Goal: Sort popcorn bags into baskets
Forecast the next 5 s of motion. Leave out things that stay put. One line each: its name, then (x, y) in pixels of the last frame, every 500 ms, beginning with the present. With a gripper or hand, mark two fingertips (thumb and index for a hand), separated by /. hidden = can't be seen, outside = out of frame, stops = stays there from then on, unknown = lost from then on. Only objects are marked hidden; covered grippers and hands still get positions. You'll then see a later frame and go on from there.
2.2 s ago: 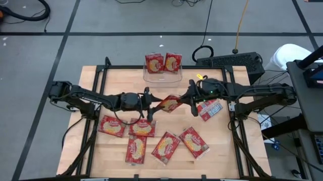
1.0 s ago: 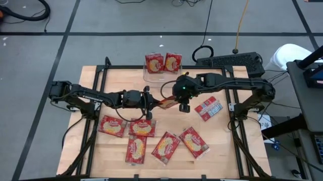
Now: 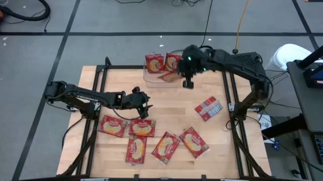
red popcorn bag: (171, 76) (171, 66) (172, 65) (174, 66) (175, 67) (173, 67) (173, 67) (173, 67) (174, 67) (175, 67) (173, 74)
hand on the right: outside (191, 179)/(194, 170) (191, 176)/(193, 167) (191, 175)/(193, 166) (190, 173)/(193, 162) (189, 172)/(191, 162) (186, 178)/(189, 171) (182, 179)/(184, 171) (187, 176)/(189, 167) (193, 174)/(193, 163) (189, 178)/(191, 172)
robot's right gripper: (179, 74)/(179, 74) (177, 62)/(177, 62) (177, 63)/(177, 63) (179, 65)/(179, 65) (177, 65)/(177, 65) (176, 62)/(176, 58) (171, 59)/(173, 54) (166, 73)/(166, 71) (173, 68)/(173, 68) (176, 61)/(176, 61) (171, 68)/(171, 68)

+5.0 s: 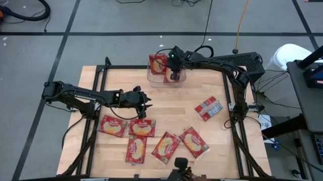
red popcorn bag: (173, 74) (172, 74) (172, 74) (172, 73) (171, 73) (172, 74) (173, 69) (174, 66) (175, 67) (176, 67) (177, 65)
red popcorn bag: (176, 62) (176, 62) (176, 62) hidden hidden (174, 73) stops
red popcorn bag: (158, 64) (158, 64) (158, 64) (158, 63) (158, 63) (159, 72) (160, 77) stops
hand on the right: (189, 178)/(191, 172) outside outside outside (181, 180)/(185, 175) (191, 177)/(193, 169) (194, 172)/(196, 161) (194, 171)/(196, 161) (197, 175)/(200, 167) (201, 177)/(204, 171) (208, 179)/(211, 173)
robot's left gripper: (151, 100)/(152, 105) (151, 100)/(152, 105) (152, 94)/(153, 99) (153, 93)/(154, 98) (153, 88)/(154, 93) (152, 84)/(153, 89) (152, 83)/(154, 88) (152, 83)/(154, 88) (154, 78)/(156, 83) (152, 73)/(154, 77) (153, 55)/(156, 60)
robot's right gripper: (171, 68)/(171, 68) (169, 80)/(169, 80) (170, 82)/(170, 81) (168, 83)/(168, 83) (171, 71)/(171, 71) (174, 70)/(174, 69) (177, 66)/(178, 62) (177, 68)/(178, 63) (177, 66)/(177, 66) (178, 58)/(178, 58) (181, 58)/(181, 58)

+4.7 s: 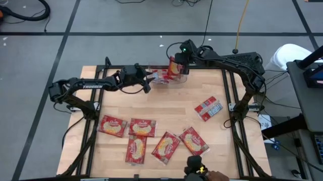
red popcorn bag: (176, 66) (178, 64) (184, 61) (187, 62) (188, 63) (188, 63) (188, 64) (186, 64) (184, 65) (178, 66) (175, 66)
red popcorn bag: (175, 73) (175, 73) (175, 73) (175, 73) (175, 73) (175, 73) (175, 73) (175, 69) (176, 62) stops
hand on the left: outside outside (153, 174)/(151, 165) (154, 174)/(153, 165) (157, 173)/(155, 165) (159, 174)/(157, 166) outside outside (160, 168)/(154, 154) (163, 169)/(155, 155) (167, 171)/(159, 158)
hand on the right: (203, 177)/(206, 171) (211, 180)/(215, 174) outside outside outside outside outside outside outside outside (209, 180)/(213, 175)
robot's left gripper: (153, 73)/(155, 78) (156, 46)/(159, 51) (165, 49)/(167, 55) (167, 54)/(169, 62) (169, 54)/(171, 61) (170, 57)/(171, 63) (171, 60)/(171, 63) (172, 62)/(172, 62) (175, 50)/(175, 50) stops
robot's right gripper: (179, 59)/(179, 59) (182, 56)/(182, 56) (191, 53)/(191, 53) (194, 57)/(194, 57) (196, 57)/(196, 57) (195, 57)/(195, 57) (195, 57)/(195, 57) (195, 57)/(195, 57) (191, 58)/(191, 58) (186, 59)/(186, 59) (182, 61)/(182, 61)

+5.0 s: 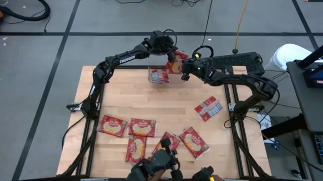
hand on the left: (167, 171)/(159, 158) (168, 174)/(161, 161) (168, 176)/(162, 162) (168, 174)/(161, 162) (163, 173)/(158, 161) (155, 174)/(151, 162) (147, 174)/(143, 160) (151, 172)/(147, 158) (154, 172)/(149, 158) stops
robot's left gripper: (177, 49)/(177, 49) (180, 52)/(180, 52) (179, 54)/(179, 55) (177, 54)/(177, 55) (175, 56)/(175, 56) (166, 52)/(167, 55) (159, 61)/(159, 64) (163, 61)/(163, 61) (165, 63)/(165, 63) (167, 64)/(167, 64) (168, 65)/(169, 65)

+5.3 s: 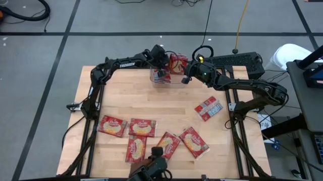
red popcorn bag: (162, 76) (163, 76) (162, 76) (162, 76) (162, 76) (162, 76) (162, 74) (162, 69) (161, 66) stops
hand on the left: (154, 173)/(150, 159) (156, 173)/(152, 159) (158, 173)/(154, 159) (153, 175)/(148, 162) outside outside outside (140, 171)/(135, 168) (139, 173)/(134, 168) (136, 176)/(132, 169) outside
robot's left gripper: (166, 64)/(166, 64) (166, 65)/(166, 65) (169, 64)/(169, 64) (164, 64)/(164, 64) (161, 76)/(160, 81) (162, 79)/(163, 87) (159, 76)/(159, 80) (158, 68)/(159, 69) (156, 55)/(157, 57) (153, 48)/(156, 52) (160, 69)/(161, 74)
robot's right gripper: (181, 64)/(183, 60) (181, 64)/(183, 60) (180, 64)/(183, 60) (181, 64)/(183, 60) (181, 65)/(183, 61) (180, 69)/(182, 65) (180, 69)/(182, 65) (180, 69)/(182, 65) (180, 69)/(182, 65) (181, 71)/(183, 68) (188, 98)/(189, 94)

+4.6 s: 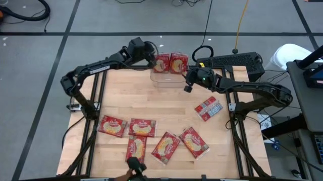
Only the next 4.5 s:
red and blue popcorn bag: (209, 109) (209, 109) (209, 109) (209, 109) (206, 110) (202, 112) (201, 113) stops
robot's left gripper: (153, 47)/(155, 52) (161, 74)/(162, 79) (165, 92)/(165, 97) (168, 101)/(168, 106) (168, 102)/(168, 107) (174, 102)/(174, 108) (179, 110)/(178, 118) (179, 110)/(179, 116) (181, 111)/(180, 116) (183, 114)/(182, 121)
robot's right gripper: (182, 74)/(184, 70) (190, 103)/(191, 99) (200, 122)/(201, 117) (202, 121)/(203, 115) (201, 118)/(201, 118) (193, 119)/(193, 119) (195, 124)/(195, 124) (195, 124)/(196, 119) (191, 122)/(191, 121) (191, 120)/(191, 120)

